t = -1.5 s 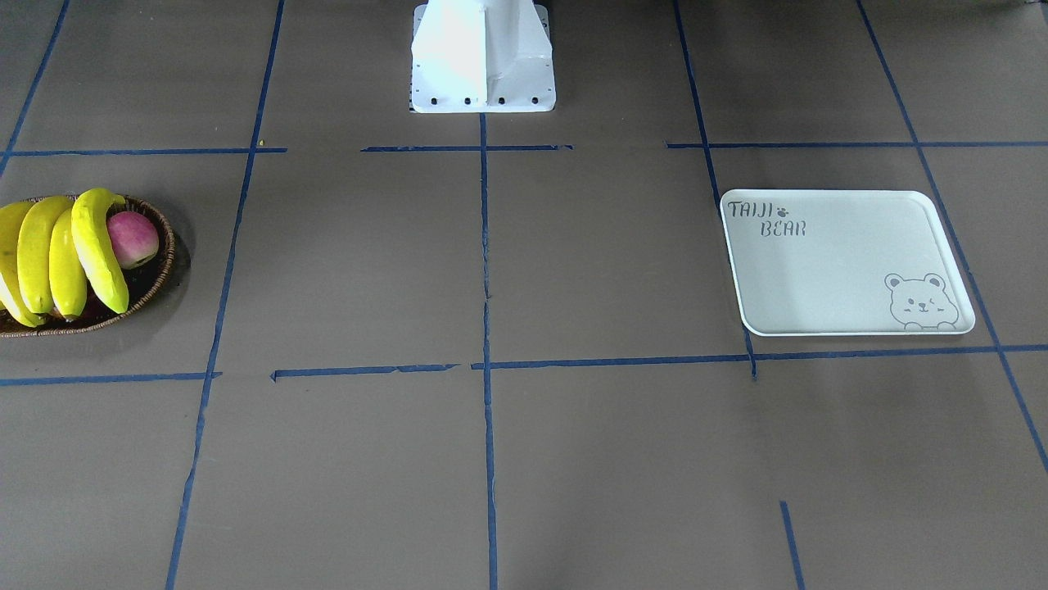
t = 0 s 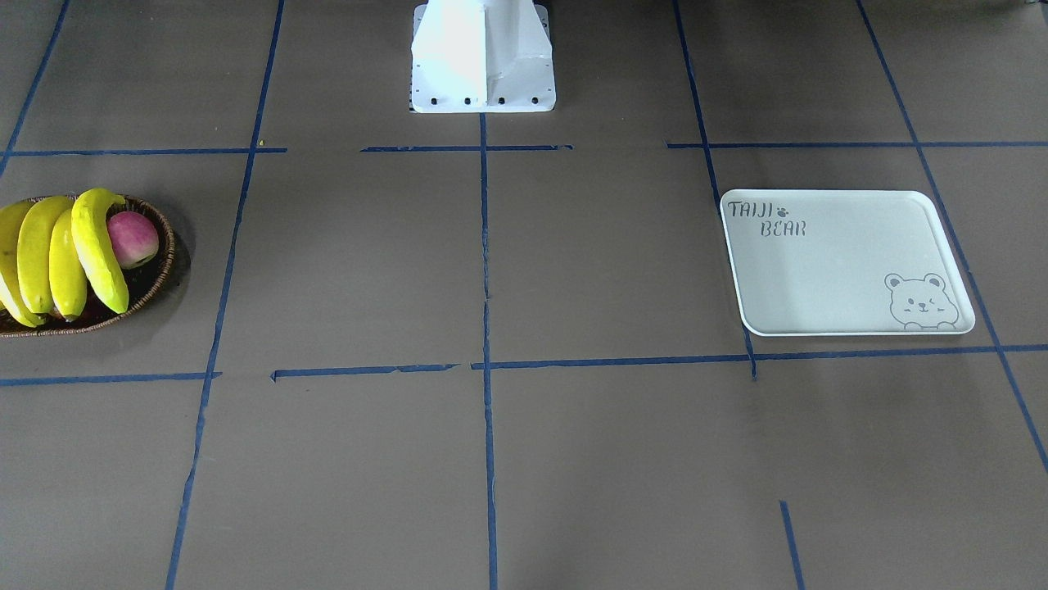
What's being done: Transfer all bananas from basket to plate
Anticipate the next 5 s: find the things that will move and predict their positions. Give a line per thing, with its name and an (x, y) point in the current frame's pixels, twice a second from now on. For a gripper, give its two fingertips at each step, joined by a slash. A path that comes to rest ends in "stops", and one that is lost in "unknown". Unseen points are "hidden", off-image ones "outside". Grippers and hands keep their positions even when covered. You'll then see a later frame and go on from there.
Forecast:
slender yellow banana: (97, 249) (97, 249) (97, 249) (97, 249) (98, 251) (100, 253) (103, 253) (115, 238) (127, 222) (214, 203) (346, 182)
robot's left gripper: outside outside outside outside outside outside outside outside outside outside/(1026, 219) (949, 238)/(911, 231)
robot's right gripper: outside outside (78, 202)/(17, 214) (105, 197)/(45, 209) (117, 201)/(59, 211) (115, 206)/(65, 213) (107, 211)/(73, 216) (99, 202)/(76, 206) (103, 166)/(80, 173) (235, 161)/(215, 170) (378, 142)/(357, 152)

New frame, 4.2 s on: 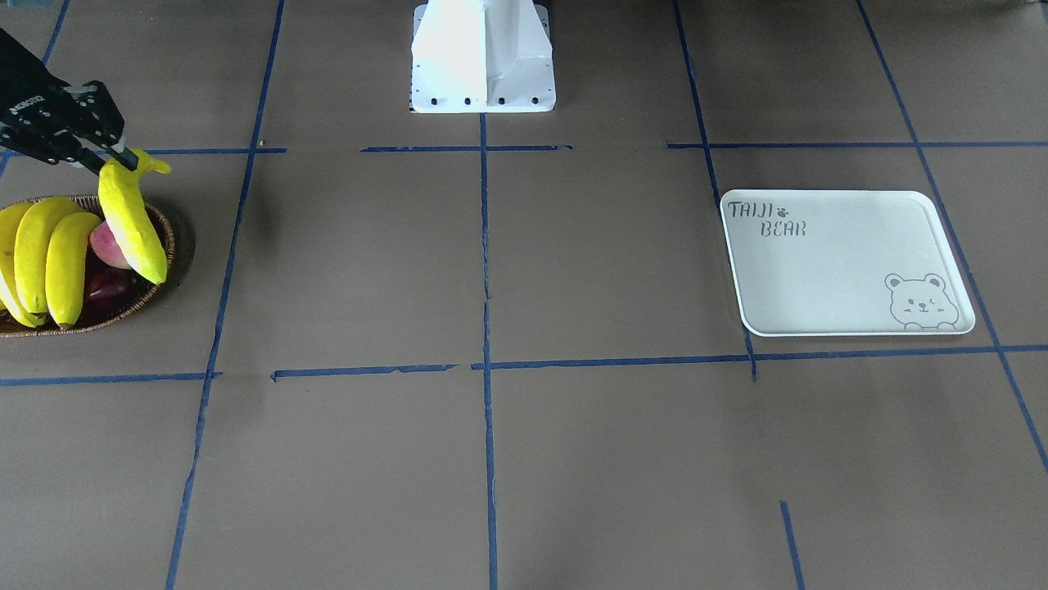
slender yellow banana: (131, 216) (263, 195) (395, 175) (473, 155) (495, 136) (509, 139) (520, 147) (531, 155) (674, 195) (862, 245) (911, 254)
robot's left gripper: outside (1033, 234)/(982, 226) (898, 237)/(864, 230) (711, 196)/(681, 194) (563, 166)/(522, 163) (519, 154)/(477, 149) (500, 150)/(482, 148) (515, 165)/(499, 165) (662, 251)/(644, 254) (873, 282)/(853, 285) (938, 266)/(920, 271)
robot's right gripper: (137, 166)/(114, 175) (289, 153)/(268, 163) (424, 131)/(404, 140) (488, 102)/(468, 113) (505, 85)/(486, 98) (510, 81)/(491, 94) (512, 74)/(488, 91) (517, 44)/(468, 84) (502, 42)/(452, 83) (463, 88)/(411, 118) (451, 103)/(397, 129)

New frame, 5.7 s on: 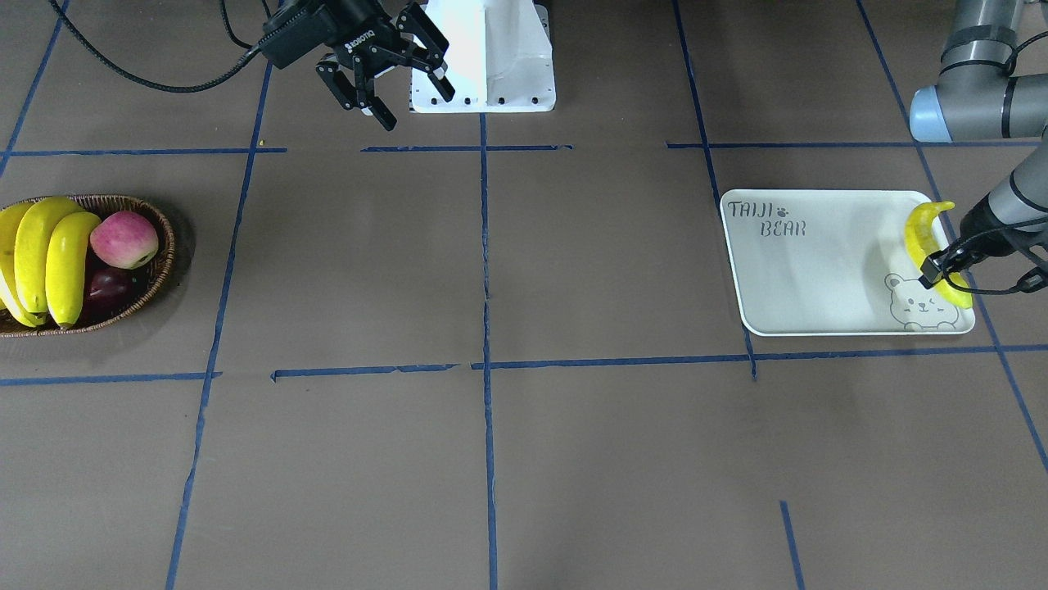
slender yellow banana: (930, 252) (928, 268) stops
robot's left gripper: (938, 277)/(922, 284) (944, 281)/(915, 293) (949, 277)/(903, 291) (939, 254)/(892, 267) (933, 235)/(883, 247) (926, 229)/(875, 239) stops
robot's right gripper: (449, 99)/(396, 126) (448, 103)/(394, 129) (427, 113)/(371, 136) (297, 149)/(233, 163) (156, 165)/(87, 173) (78, 178)/(7, 185) (62, 194)/outside (60, 200)/outside (65, 203)/(9, 205) (63, 207)/(19, 209) (63, 215)/(25, 217)

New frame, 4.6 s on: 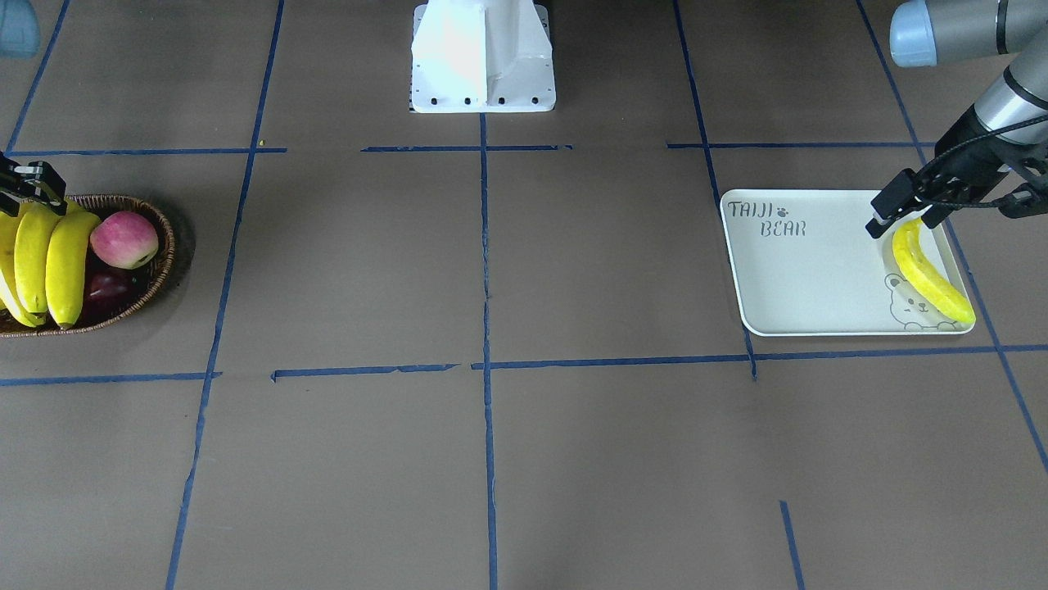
curved yellow banana: (33, 252) (24, 245) (15, 238) (78, 222) (219, 196) (359, 171) (432, 140) (484, 118) (490, 116) stops
robot's left gripper: (923, 226)/(872, 234) (923, 226)/(872, 234) (923, 226)/(871, 235) (919, 226)/(868, 234) (845, 227)/(796, 235) (702, 198)/(662, 199) (594, 156)/(555, 151) (539, 149)/(494, 141) (510, 141)/(462, 131) (492, 137)/(464, 130) (491, 137)/(473, 132)
robot's right gripper: (64, 209)/(20, 211) (61, 216)/(28, 218) (49, 214)/(25, 215) (24, 185)/outside (149, 174)/(125, 182) (373, 130)/(352, 139) (476, 83)/(458, 96) (494, 74)/(477, 87) (501, 70)/(483, 84) (502, 69)/(484, 83) (512, 53)/(474, 84)

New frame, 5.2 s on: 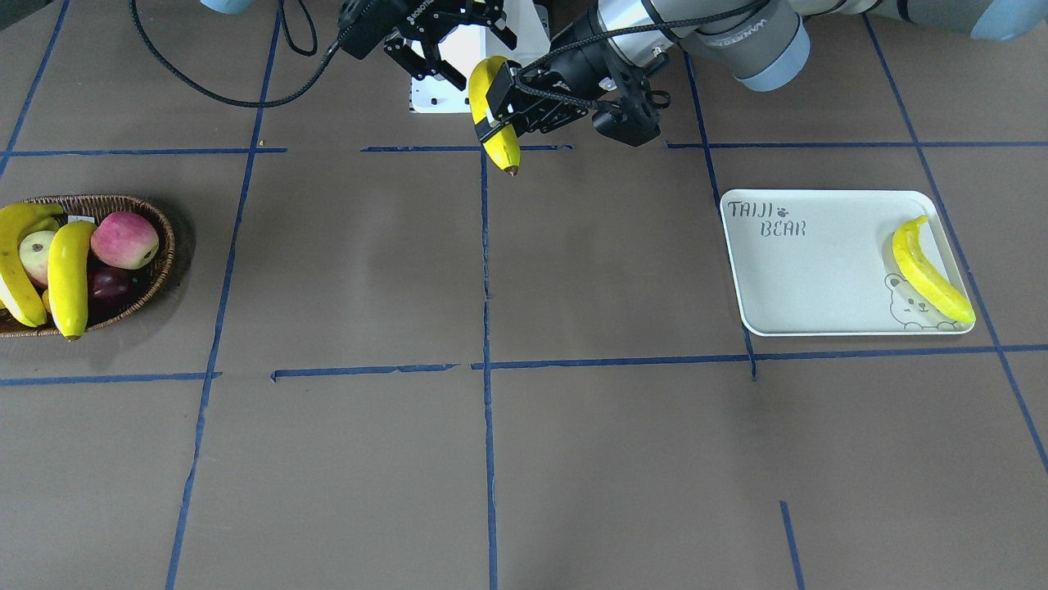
curved yellow banana: (493, 113) (612, 179) (715, 227) (782, 238) (850, 250) (883, 261) (887, 271) stops
robot's left gripper: (495, 141)/(477, 136) (567, 194)/(550, 193) (770, 262)/(752, 263) (875, 249)/(858, 253) (891, 270)/(874, 275) (896, 290)/(877, 296) (917, 277)/(869, 288) (906, 245)/(854, 250) (877, 222)/(822, 228) (863, 218)/(809, 224) (860, 217)/(806, 223)
robot's right gripper: (513, 47)/(469, 83) (509, 30)/(461, 74) (495, 36)/(447, 81) (480, 52)/(432, 94) (470, 56)/(421, 97) (461, 60)/(412, 101) (408, 94)/(359, 127) (265, 179)/(208, 195) (125, 198)/(58, 210) (33, 203)/outside (16, 212)/outside

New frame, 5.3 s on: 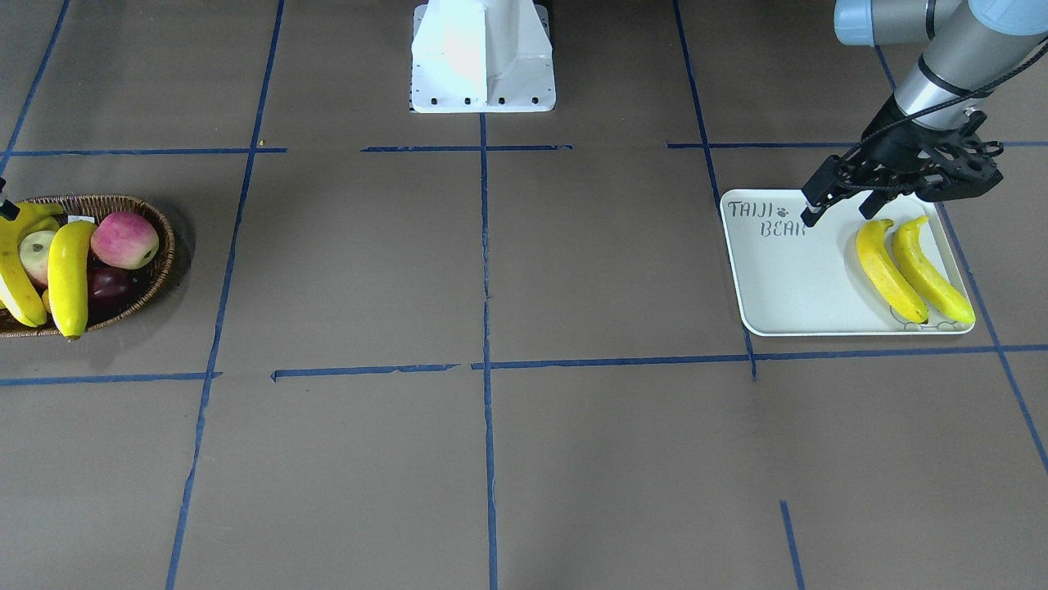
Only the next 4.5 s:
large yellow banana: (11, 264) (9, 245) (7, 226) (5, 208) (76, 237) (164, 253) (284, 224) (404, 194) (502, 169) (508, 162)
robot's left gripper: (860, 217)/(807, 223) (861, 217)/(807, 224) (861, 218)/(807, 225) (861, 218)/(807, 225) (850, 218)/(797, 224) (786, 209)/(738, 214) (680, 181)/(636, 182) (607, 167)/(561, 168) (562, 171)/(513, 172) (531, 165)/(480, 165)
robot's right gripper: (16, 217)/outside (28, 220)/outside (30, 224)/outside outside (4, 197)/outside (196, 216)/(177, 227) (380, 197)/(357, 207) (488, 145)/(464, 156) (501, 127)/(476, 139) (504, 120)/(479, 132)

